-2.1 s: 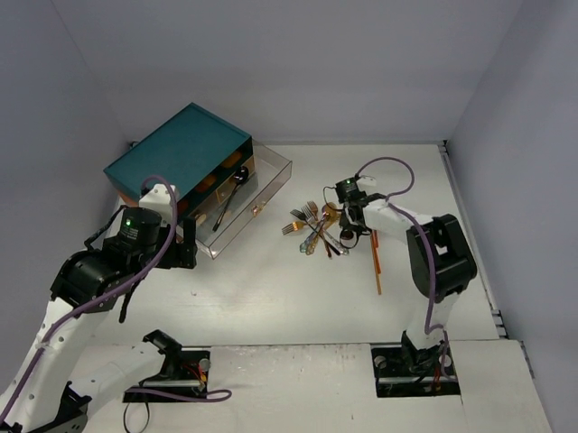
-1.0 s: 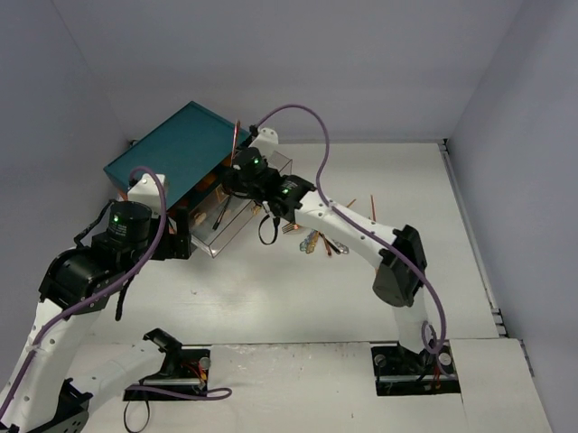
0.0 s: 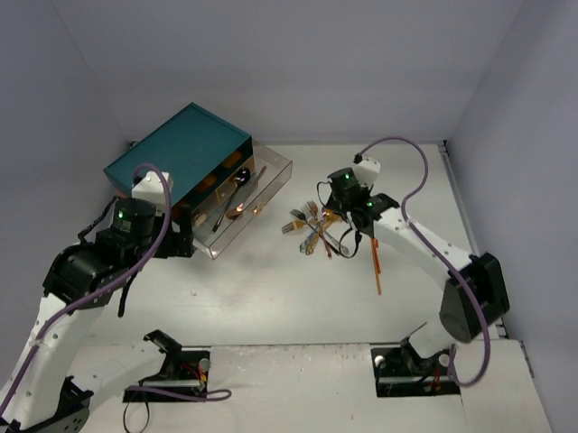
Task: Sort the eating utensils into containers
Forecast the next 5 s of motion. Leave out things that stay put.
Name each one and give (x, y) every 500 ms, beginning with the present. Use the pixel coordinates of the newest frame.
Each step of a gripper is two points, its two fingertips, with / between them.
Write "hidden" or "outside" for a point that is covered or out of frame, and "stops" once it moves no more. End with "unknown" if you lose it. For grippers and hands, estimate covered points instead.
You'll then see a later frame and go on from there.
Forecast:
gold spoon: (322, 227) (322, 227) (322, 228) (323, 226) (294, 171) (249, 165) (226, 190) stops
robot's left gripper: (156, 230)/(193, 233) (160, 230)/(196, 233) (159, 230)/(196, 233) (159, 230)/(196, 233) (159, 230)/(196, 233) (158, 230)/(194, 233) (156, 230)/(193, 233) (159, 229)/(195, 232) (165, 215)/(201, 214) (162, 225)/(198, 223) (167, 227)/(203, 227)
robot's right gripper: (335, 200)/(347, 204) (323, 221)/(331, 225) (324, 222)/(331, 225) (329, 221)/(331, 222) (319, 177)/(322, 178) (237, 142)/(240, 143) (233, 171)/(246, 174) (322, 185)/(337, 190) (315, 215)/(328, 220) (311, 215)/(321, 218) (316, 222)/(323, 225)

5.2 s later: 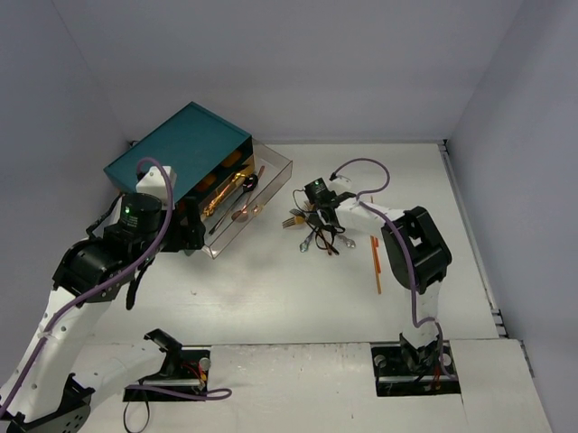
iridescent purple spoon: (317, 227) (321, 225) (329, 224) (326, 217) (311, 193) (269, 186) (237, 189) hidden hidden hidden hidden
wide clear drawer: (238, 198) (238, 198) (238, 198) (238, 198) (238, 198) (238, 198) (238, 198) (238, 198) (238, 198) (223, 188) (203, 174)
robot's left gripper: (168, 227)/(204, 227) (166, 228)/(201, 230) (167, 232)/(202, 234) (166, 235)/(201, 237) (166, 236)/(201, 239) (165, 235)/(200, 238) (177, 226)/(212, 231) (235, 205)/(267, 215) (271, 211)/(300, 221) (233, 199)/(263, 208) (208, 191)/(237, 199)
robot's right gripper: (316, 222)/(321, 224) (323, 219)/(325, 220) (329, 220)/(332, 221) (324, 207)/(327, 208) (314, 198)/(317, 198) (258, 163)/(260, 164) (228, 167)/(245, 172) (336, 157)/(366, 164) (351, 196)/(383, 202) (354, 207)/(387, 215) (350, 208)/(384, 215)

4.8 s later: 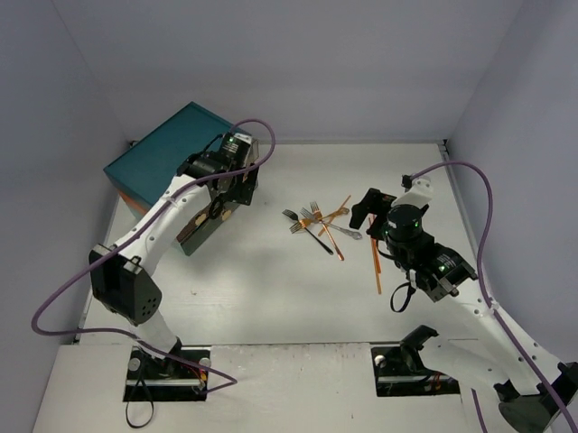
small clear drawer: (188, 211) (188, 211) (188, 211) (188, 211) (189, 213) (194, 217) (206, 226) (217, 235) (223, 239) (227, 242) (227, 242)
robot's left gripper: (212, 191)/(241, 198) (206, 180)/(235, 188) (209, 210)/(238, 221) (199, 213)/(227, 224) (200, 214)/(227, 225) (235, 236)/(262, 248) (238, 212)/(268, 225) (230, 226)/(259, 237) (243, 241)/(270, 251) (250, 245)/(277, 254) (227, 199)/(258, 209)
robot's right gripper: (354, 207)/(386, 215) (350, 209)/(384, 215) (355, 211)/(389, 216) (346, 232)/(377, 237) (344, 239)/(374, 245) (347, 237)/(378, 243) (347, 231)/(379, 236) (340, 236)/(370, 238) (339, 235)/(369, 239) (338, 237)/(368, 240) (324, 227)/(347, 218)

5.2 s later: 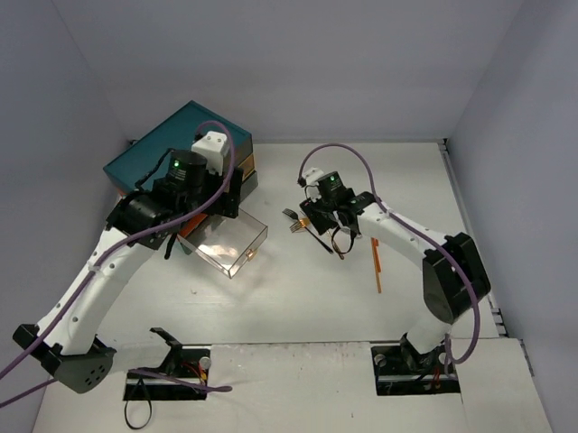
robot's left gripper: (207, 192)/(240, 200) (186, 196)/(221, 204) (178, 199)/(214, 206) (177, 199)/(213, 206) (179, 204)/(214, 212) (178, 204)/(213, 212) (177, 206)/(212, 214) (175, 207)/(210, 214) (177, 211)/(212, 219) stops
robot's right gripper: (319, 225)/(334, 213) (308, 227)/(317, 215) (309, 226)/(316, 215) (309, 223)/(311, 220) (309, 226)/(314, 218) (308, 221)/(313, 211) (306, 227)/(311, 218) (310, 220)/(311, 218) (311, 216)/(316, 208) (313, 231)/(318, 222) (314, 230)/(316, 225)

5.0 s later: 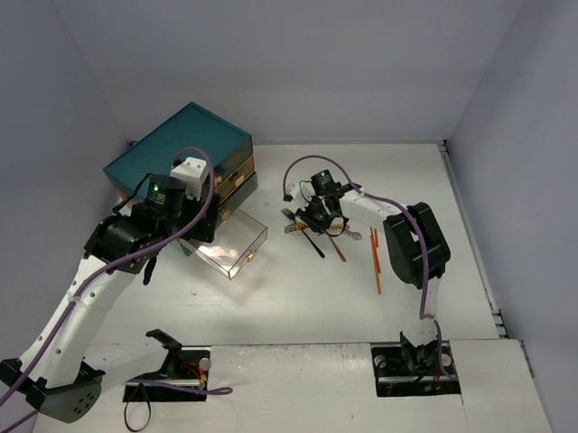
gold fork: (315, 227) (316, 227) (311, 200) (259, 192) (224, 218) (224, 241) stops
black fork: (303, 232) (307, 221) (306, 220) (306, 220) (306, 220) (306, 220) (306, 220) (306, 220) (303, 215) (290, 184) (249, 200)
robot's left gripper: (178, 214)/(213, 222) (178, 216)/(212, 225) (176, 217)/(210, 226) (161, 206)/(198, 212) (150, 202)/(189, 207) (149, 204)/(188, 209) (158, 207)/(196, 213) (163, 211)/(200, 218) (165, 216)/(202, 222) (167, 215)/(204, 221) (170, 210)/(206, 212)
robot's right gripper: (314, 230)/(317, 225) (313, 228)/(314, 226) (310, 214)/(311, 212) (257, 190)/(259, 188) (222, 214)/(225, 214) (211, 220)/(233, 216) (303, 202)/(324, 201) (299, 223)/(312, 221) (300, 215)/(302, 214) (293, 190)/(296, 190) (243, 192)/(246, 191)

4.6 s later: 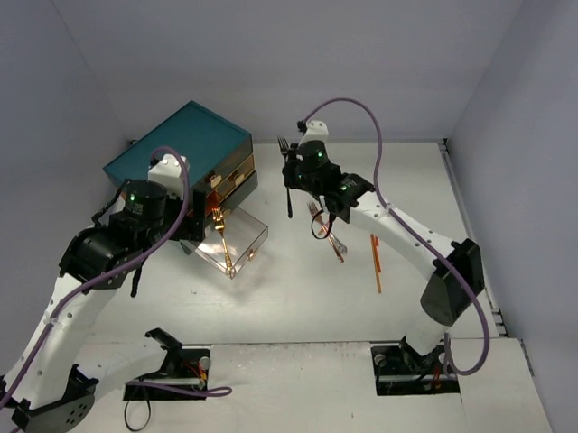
black fork: (286, 176) (241, 207) (221, 228) (213, 242) stops
copper fork: (325, 232) (325, 232) (325, 232) (325, 232) (325, 232) (325, 232) (325, 232) (325, 233) (314, 216) (273, 213) (224, 242)
robot's left gripper: (167, 212)/(204, 218) (171, 210)/(207, 211) (170, 214)/(206, 215) (171, 228)/(206, 232) (178, 230)/(213, 234) (180, 229)/(216, 231) (184, 223)/(219, 225) (182, 222)/(217, 224) (178, 219)/(214, 220) (171, 217)/(207, 217) (165, 217)/(202, 216)
robot's right gripper: (283, 172)/(285, 172) (236, 201)/(239, 201) (214, 223)/(220, 221) (245, 211)/(261, 207) (321, 222)/(335, 220) (327, 232)/(338, 230) (323, 235)/(330, 234) (322, 235)/(327, 234) (319, 226)/(321, 225) (243, 193)/(245, 192) (216, 230)/(227, 227)

